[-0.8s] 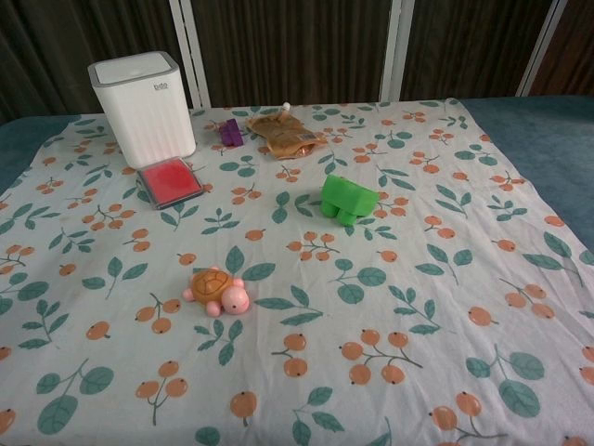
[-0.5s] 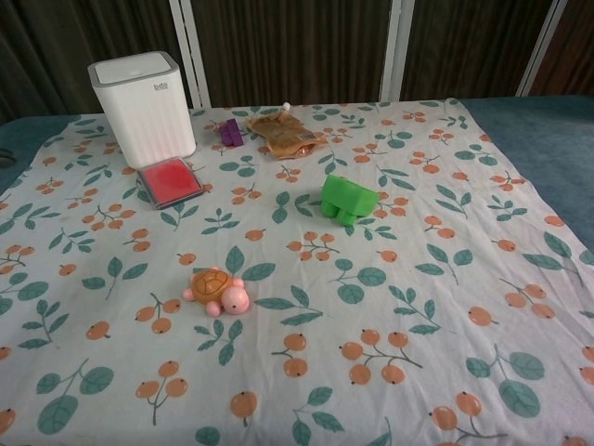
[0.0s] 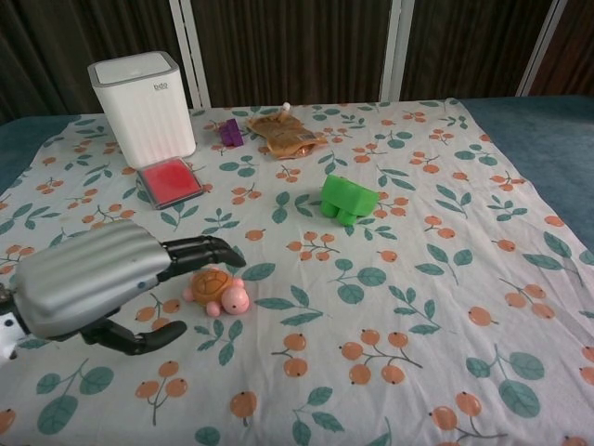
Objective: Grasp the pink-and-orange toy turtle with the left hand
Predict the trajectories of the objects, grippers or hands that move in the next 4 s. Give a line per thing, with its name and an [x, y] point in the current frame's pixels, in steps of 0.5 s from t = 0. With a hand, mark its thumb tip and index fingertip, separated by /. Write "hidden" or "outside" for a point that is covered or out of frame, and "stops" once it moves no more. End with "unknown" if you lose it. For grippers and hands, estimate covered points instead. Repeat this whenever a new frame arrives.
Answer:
pink-and-orange toy turtle: [217, 291] [217, 291] [209, 286] [210, 286] [213, 278] [205, 273] [208, 281] [213, 282] [214, 282]
left robot hand: [185, 325]/[245, 265] [215, 304]/[255, 264] [223, 290]/[230, 274] [227, 289]/[227, 277] [220, 283]/[259, 240] [218, 277]/[220, 266] [220, 282]/[222, 272] [207, 272]/[246, 211] outside

